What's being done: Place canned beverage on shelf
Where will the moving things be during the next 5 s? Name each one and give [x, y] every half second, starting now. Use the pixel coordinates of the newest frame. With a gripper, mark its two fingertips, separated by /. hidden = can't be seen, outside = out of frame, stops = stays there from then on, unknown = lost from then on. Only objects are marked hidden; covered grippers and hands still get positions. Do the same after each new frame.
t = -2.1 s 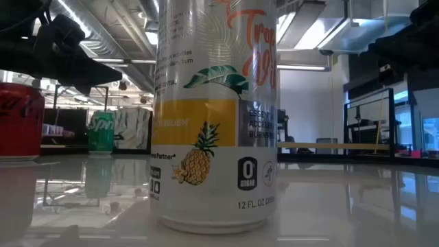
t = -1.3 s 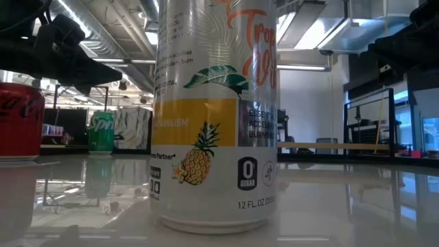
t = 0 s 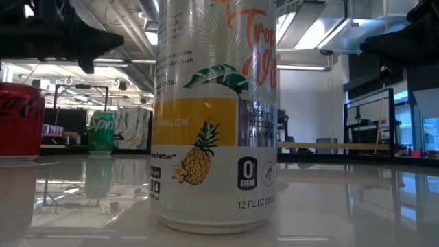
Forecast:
white Celsius Arctic Vibe can: hidden hidden hidden hidden hidden hidden hidden hidden hidden [322, 95] [327, 103]
robot's left gripper: [125, 39]/[124, 38] [135, 39]/[135, 38] [138, 28]/[138, 28] [138, 29]/[138, 28] [138, 27]/[138, 27] [138, 28]/[138, 27] [139, 30]/[138, 30] [139, 30]/[138, 29] [139, 30]/[139, 29] [141, 34]/[141, 34] [141, 34]/[141, 34]
robot's right gripper: [365, 43]/[360, 47] [340, 22]/[338, 26] outside/[293, 14] [245, 26]/[257, 33] [223, 45]/[237, 59] [218, 75]/[232, 86] [223, 87]/[231, 91] [236, 78]/[246, 83] [281, 51]/[294, 53] [304, 71]/[317, 69] [320, 88]/[334, 85]

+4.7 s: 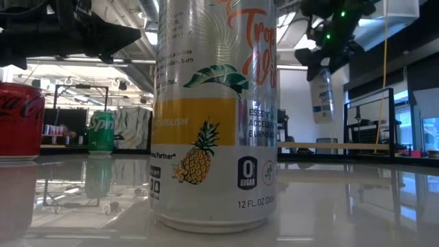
white Celsius Arctic Vibe can: [322, 95] [331, 108] [336, 115] stops
robot's left gripper: [141, 35]/[141, 34] [141, 35]/[141, 34] [141, 35]/[141, 35] [141, 35]/[141, 35] [141, 35]/[141, 35] [141, 35]/[141, 35] [141, 35]/[141, 35] [142, 36]/[141, 34] [155, 37]/[147, 24] [162, 7]/outside outside
robot's right gripper: [310, 78]/[325, 76] [321, 93]/[336, 90] [324, 98]/[339, 96] [322, 99]/[336, 97] [320, 102]/[337, 100] [317, 99]/[336, 96] [315, 79]/[334, 79] [280, 56]/[291, 65] [272, 20]/[273, 40] outside/[259, 6] outside/[254, 5]

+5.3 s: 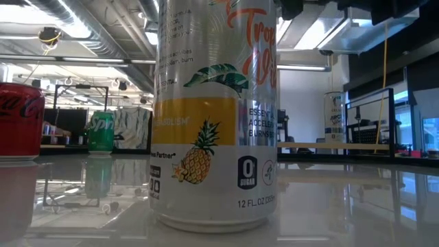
robot's left gripper: outside outside outside outside outside outside outside outside outside outside [123, 27]/[112, 7]
robot's right gripper: outside outside outside outside outside outside outside outside outside outside outside/[333, 37]

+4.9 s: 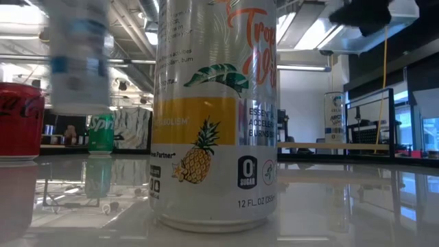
white Celsius Arctic Vibe can: [80, 47] [166, 85] hidden hidden hidden hidden hidden hidden hidden hidden hidden
robot's left gripper: [94, 16]/outside [169, 72]/[162, 60] [184, 86]/[173, 75] [184, 72]/[169, 55] [189, 12]/outside [128, 6]/outside [120, 91]/[103, 87] [138, 109]/[125, 99] [144, 102]/[131, 91] [141, 124]/[127, 121] [145, 124]/[133, 120]
robot's right gripper: outside/[331, 24] [371, 13]/[333, 46] [340, 39]/[317, 61] [340, 37]/[317, 60] [339, 34]/[316, 57] [321, 32]/[308, 50] [262, 45]/[262, 64] [214, 21]/[220, 46] [185, 11]/[194, 38] [168, 50]/[180, 68] [169, 53]/[181, 71]

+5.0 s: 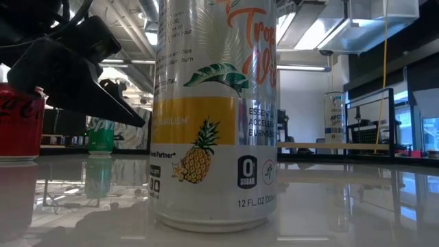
white Celsius Arctic Vibe can: hidden hidden hidden [282, 41] [319, 53] [346, 76] [352, 95] [351, 107] [351, 113] stops
robot's right gripper: [169, 53]/[181, 71] [166, 66]/[177, 79] [185, 38]/[191, 52] [257, 6]/[263, 16] [310, 25]/[319, 30] [335, 56]/[346, 56] [332, 81]/[343, 81] [336, 92]/[348, 93] [336, 94]/[349, 94] [333, 87]/[347, 87] [323, 51]/[332, 62]

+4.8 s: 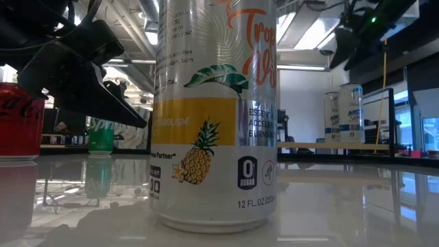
Celsius Tropical Vibe can with pineapple: [215, 103] [215, 103] [215, 103] [215, 103] [225, 103] [243, 100] [262, 97] [270, 96] stops
robot's left gripper: [146, 125]/[137, 122] [155, 107]/[143, 92] [156, 67]/[130, 30] [150, 98]/[100, 32] [164, 151]/[94, 57] [188, 142]/[194, 89] [196, 154]/[216, 125] [195, 137]/[216, 114] [167, 119]/[175, 97] [164, 124]/[170, 104] [164, 124]/[170, 104]
robot's right gripper: [330, 67]/[344, 69] [314, 26]/[316, 46] [320, 10]/[303, 42] [337, 43]/[295, 79] [309, 105]/[262, 131] [288, 97]/[253, 126] [299, 107]/[260, 136] [304, 97]/[264, 130] outside/[281, 44] outside outside/[239, 17]

